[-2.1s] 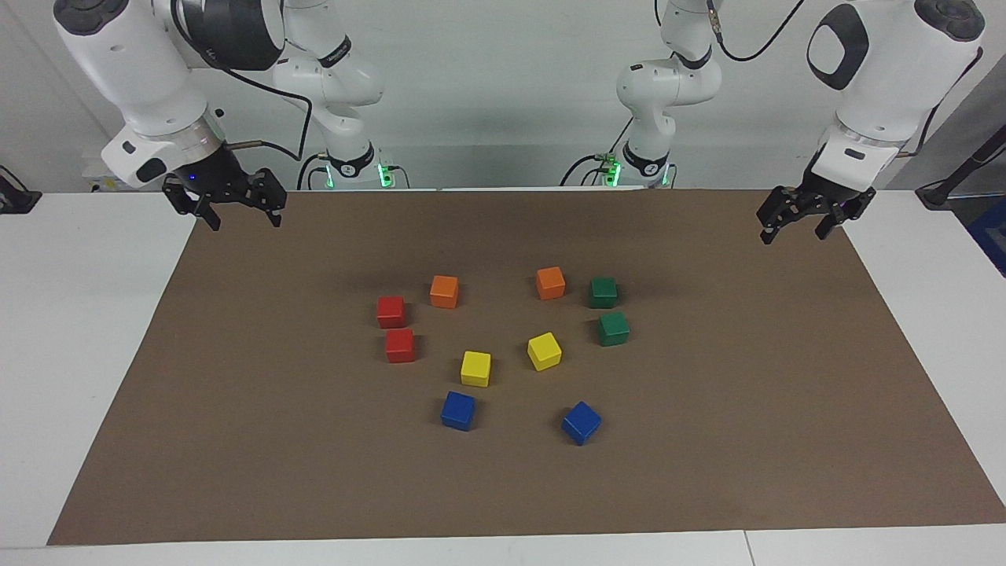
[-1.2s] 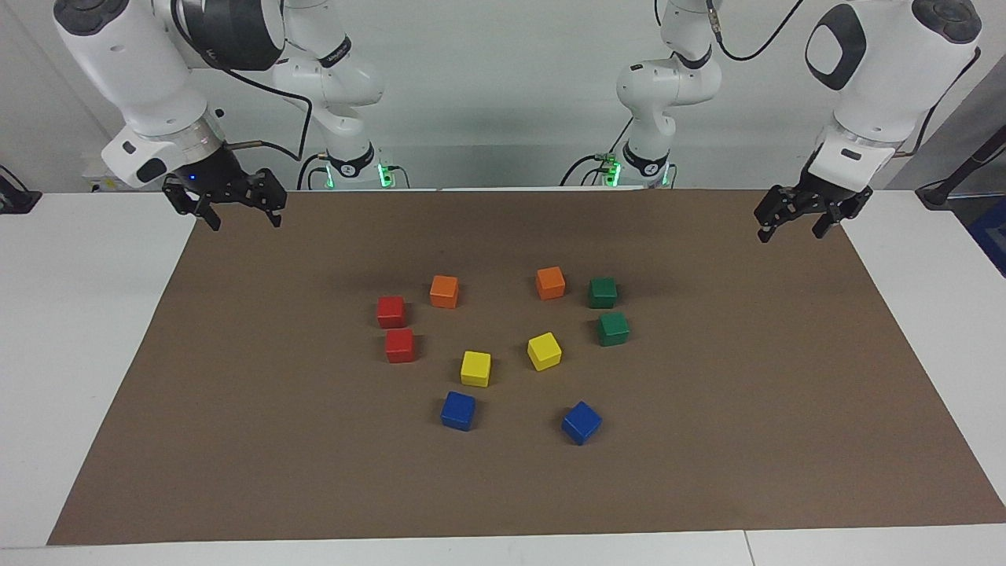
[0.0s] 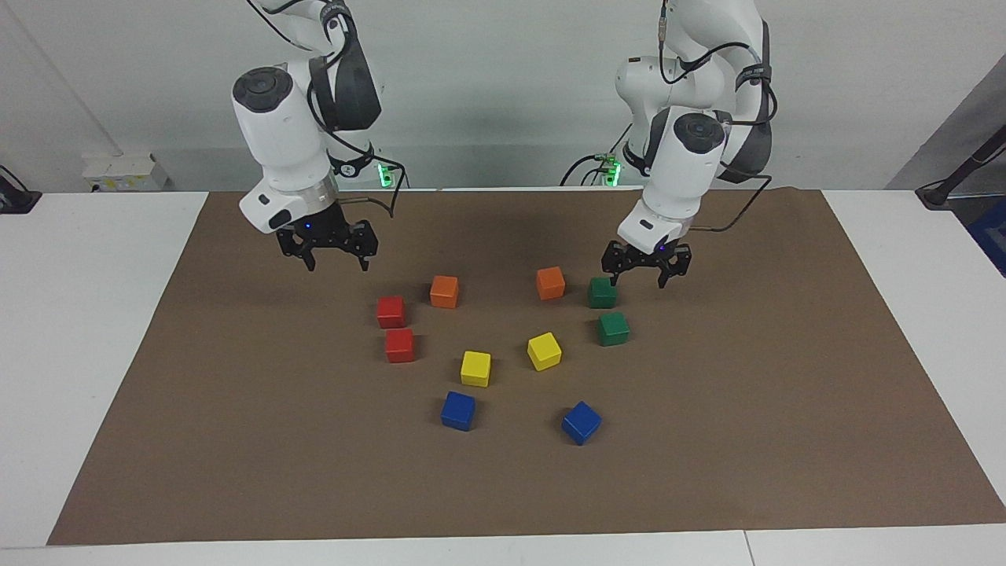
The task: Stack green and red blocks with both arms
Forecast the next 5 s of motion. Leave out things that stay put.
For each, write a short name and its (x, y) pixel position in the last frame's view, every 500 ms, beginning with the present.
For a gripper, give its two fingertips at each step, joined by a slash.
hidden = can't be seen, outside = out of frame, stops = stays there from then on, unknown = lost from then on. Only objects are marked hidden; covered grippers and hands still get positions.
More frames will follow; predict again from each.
red block: (390, 311) (390, 311) (390, 311) (390, 311) (390, 311) (388, 312) (381, 314) (299, 326) (261, 338) (257, 346) (256, 351)
green block: (602, 292) (602, 292) (602, 292) (602, 292) (602, 292) (645, 295) (694, 297) (782, 292) (788, 300) (780, 309) (777, 312)
robot's left gripper: (615, 284)/(660, 286) (597, 288)/(640, 292) (591, 290)/(632, 294) (586, 298)/(626, 302) (582, 300)/(618, 304) (588, 304)/(611, 306) (683, 307)/(708, 307) (783, 296)/(808, 296) (773, 310)/(797, 310) (765, 321)/(788, 320) (765, 323)/(787, 322)
robot's right gripper: (314, 267)/(363, 267) (355, 290)/(400, 290) (363, 305)/(406, 305) (365, 310)/(407, 310) (365, 309)/(407, 309) (369, 314)/(407, 313) (376, 317)/(400, 316) (266, 330)/(294, 327) (252, 340)/(279, 337) (242, 348)/(269, 345) (243, 352)/(271, 349)

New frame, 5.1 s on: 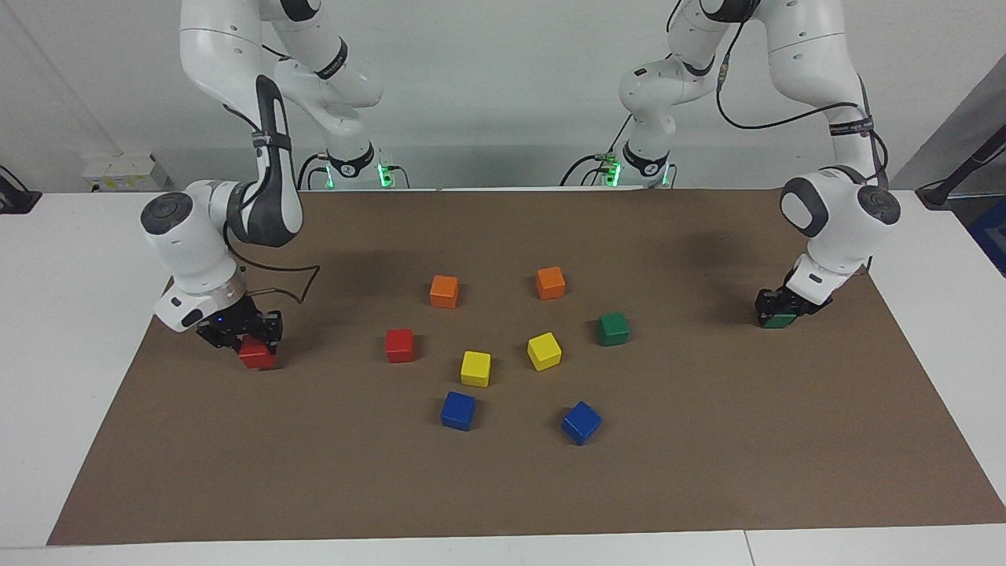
red block: (399, 344) (399, 344) (399, 344) (399, 344) (399, 344) (399, 344) (399, 344) (399, 344) (399, 344) (392, 346) (329, 343)
green block: (613, 329) (613, 329) (613, 329) (613, 329) (613, 329) (613, 329) (613, 329) (615, 329) (716, 311) (794, 295) (807, 296)
robot's left gripper: (765, 323)/(788, 322) (771, 323)/(811, 322) (753, 318)/(800, 318) (656, 320)/(703, 317) (612, 337)/(656, 333) (602, 342)/(643, 338) (593, 342)/(633, 337) (602, 341)/(625, 338) (687, 324)/(713, 321) (795, 300)/(823, 301) (786, 304)/(813, 307)
robot's right gripper: (244, 354)/(271, 351) (247, 358)/(274, 355) (248, 359)/(275, 356) (249, 359)/(276, 356) (238, 359)/(284, 352) (249, 348)/(299, 340) (352, 329)/(399, 328) (365, 332)/(409, 334) (374, 336)/(417, 338) (381, 348)/(413, 348) (325, 348)/(352, 345)

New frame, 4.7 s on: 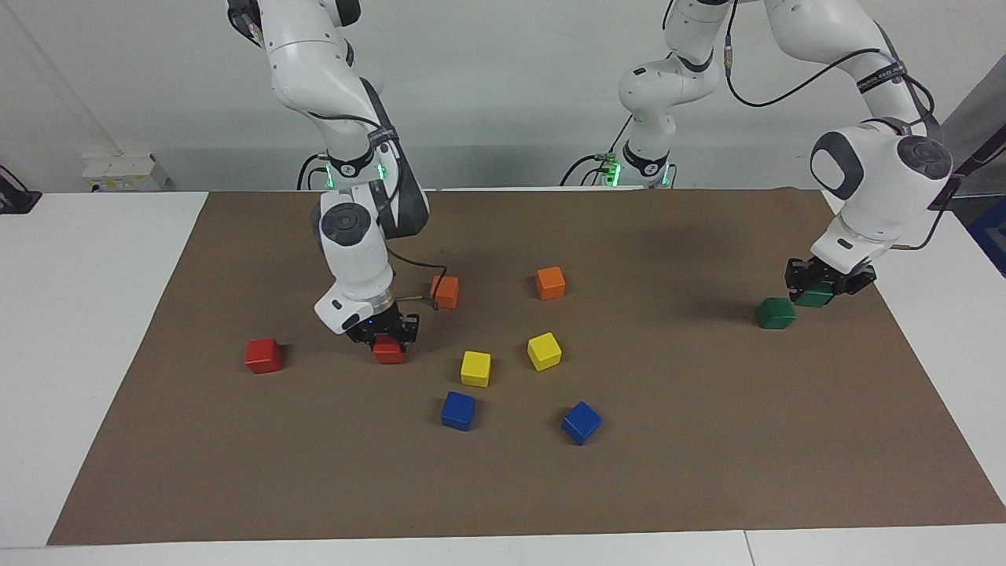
red block: (387, 347) (291, 341) (255, 340) stops
green block: (813, 291) (804, 299) (799, 304) stops
robot's left gripper: (797, 298)/(825, 301) (781, 307)/(807, 311) (785, 310)/(810, 313) (780, 313)/(806, 316) (780, 313)/(806, 317) (773, 309)/(818, 315) (801, 302)/(850, 309) (813, 275)/(863, 276) (798, 243)/(847, 240) (779, 210)/(830, 206) (777, 212)/(827, 208)
robot's right gripper: (376, 350)/(401, 350) (267, 348)/(296, 344) (244, 349)/(272, 345) (237, 350)/(265, 347) (240, 349)/(268, 346) (242, 348)/(269, 345) (241, 347)/(270, 345) (228, 346)/(277, 342) (229, 339)/(280, 334) (227, 261)/(282, 256) (223, 215)/(280, 211)

